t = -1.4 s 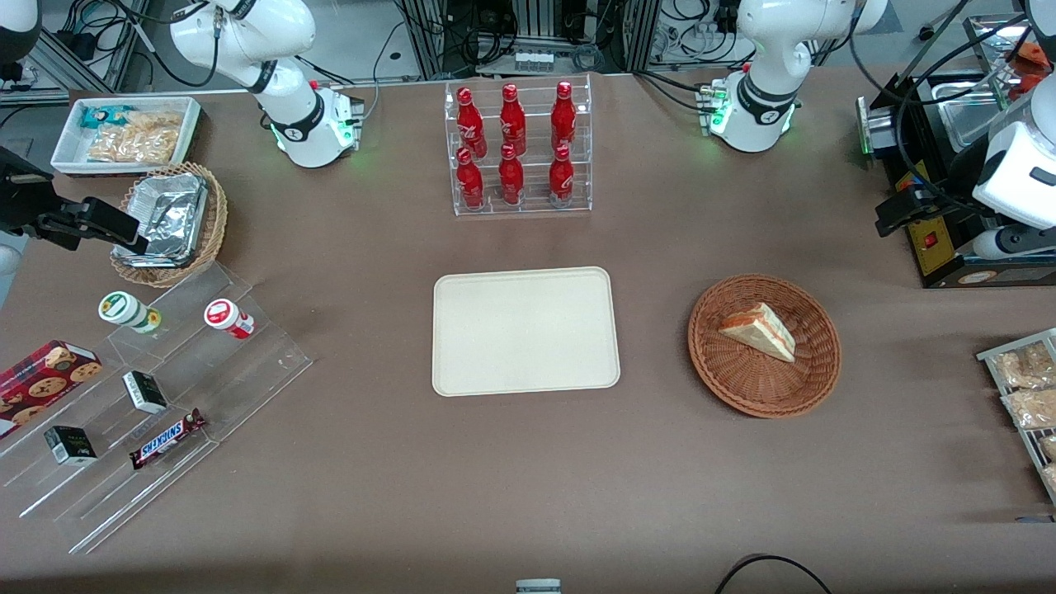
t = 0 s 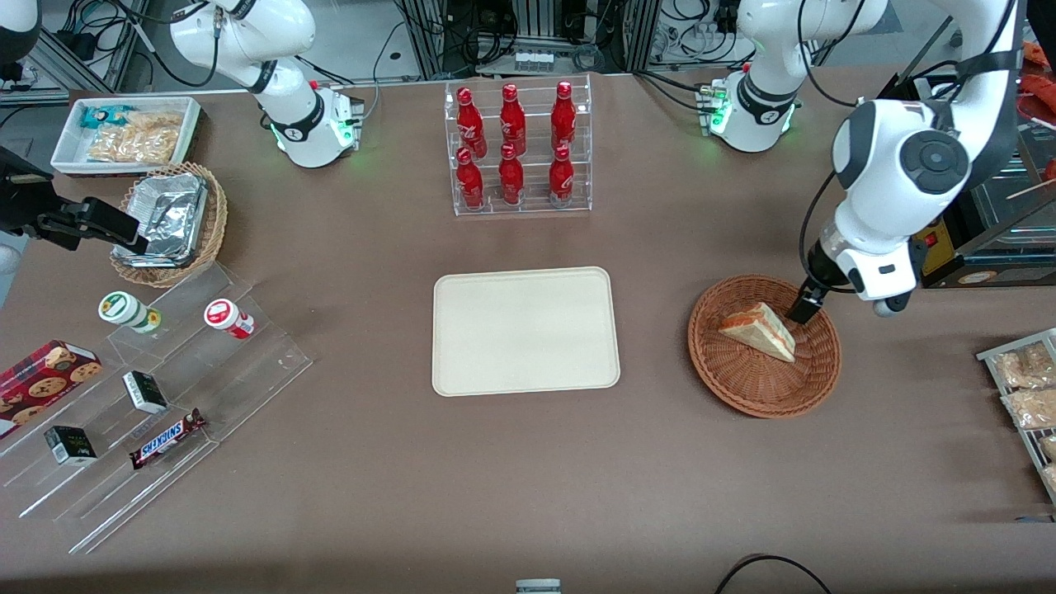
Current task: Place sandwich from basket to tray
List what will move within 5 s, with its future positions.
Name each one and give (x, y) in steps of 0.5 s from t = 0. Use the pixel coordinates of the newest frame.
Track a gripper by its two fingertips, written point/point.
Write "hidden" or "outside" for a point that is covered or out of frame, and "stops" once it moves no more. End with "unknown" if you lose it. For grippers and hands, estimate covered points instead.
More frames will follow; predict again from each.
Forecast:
triangular sandwich: (761, 330) (761, 330) (761, 330) (761, 330) (741, 335) (667, 322) (607, 315) (575, 319) (543, 324) (521, 325) (520, 322)
gripper: (792, 316)/(812, 276) (760, 328)/(779, 289) (751, 341)/(767, 304) (745, 338)/(755, 315) (755, 330)/(758, 323) (720, 297)/(726, 290) (554, 284)/(561, 281) (514, 289)/(521, 288) (514, 300)/(527, 300) (489, 302)/(532, 300) (546, 288)/(598, 271)

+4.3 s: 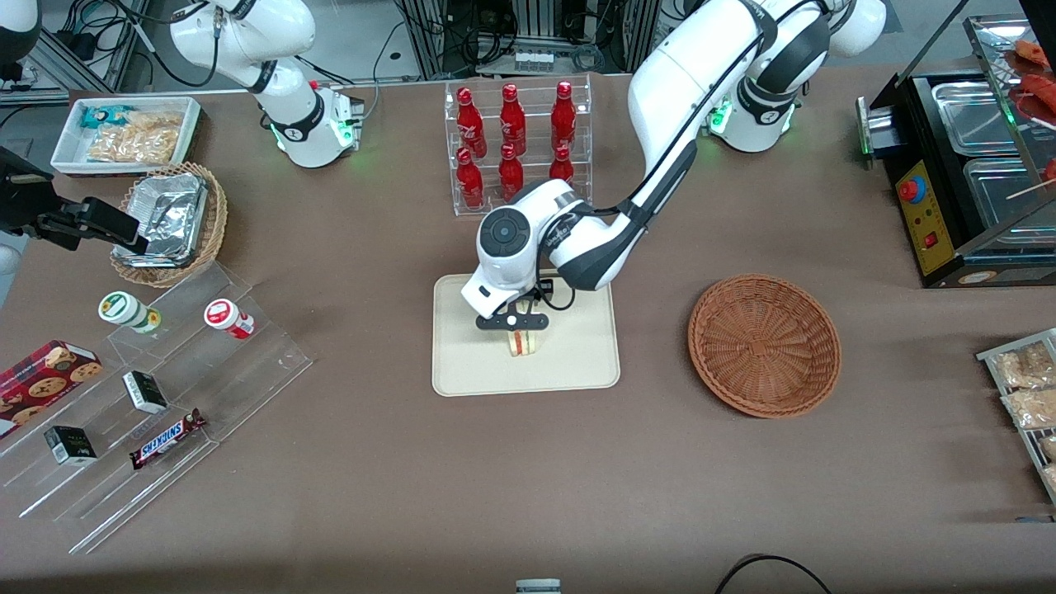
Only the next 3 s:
gripper: (499, 302)/(532, 302) (502, 290)/(551, 281) (681, 281)/(732, 249) (794, 246)/(850, 217) (855, 220)/(919, 201) (880, 215)/(946, 198) (891, 233)/(958, 218)

